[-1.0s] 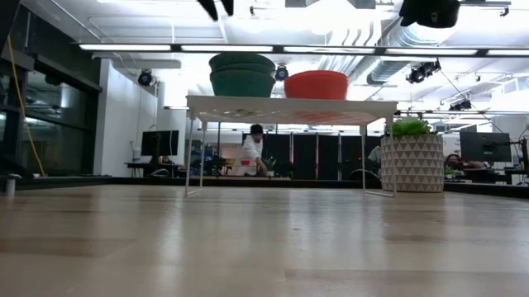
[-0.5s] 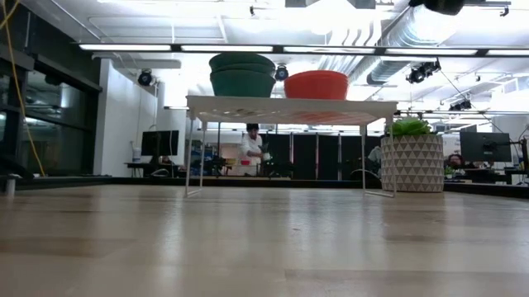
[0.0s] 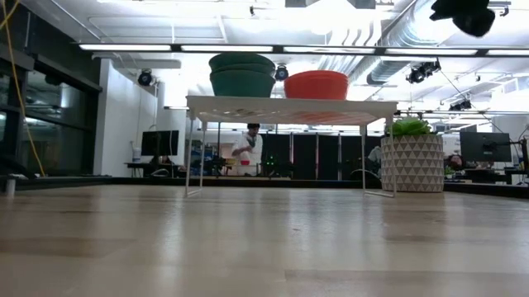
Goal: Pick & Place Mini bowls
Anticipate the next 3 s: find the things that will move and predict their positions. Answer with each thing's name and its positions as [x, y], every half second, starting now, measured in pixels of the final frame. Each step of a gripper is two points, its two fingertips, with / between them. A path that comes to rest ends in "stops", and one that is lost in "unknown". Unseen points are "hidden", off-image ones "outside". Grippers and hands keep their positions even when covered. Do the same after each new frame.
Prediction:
robot's left gripper: outside [114, 48]/[112, 49] [115, 45]/[106, 45] [108, 12]/[92, 7] [121, 39]/[108, 34] [126, 49]/[118, 48] [126, 50]/[118, 50]
robot's right gripper: [432, 10]/[430, 17] [408, 27]/[409, 35] outside/[387, 6] [376, 26]/[375, 33] [380, 21]/[377, 29] [383, 60]/[381, 66] [384, 65]/[381, 72]

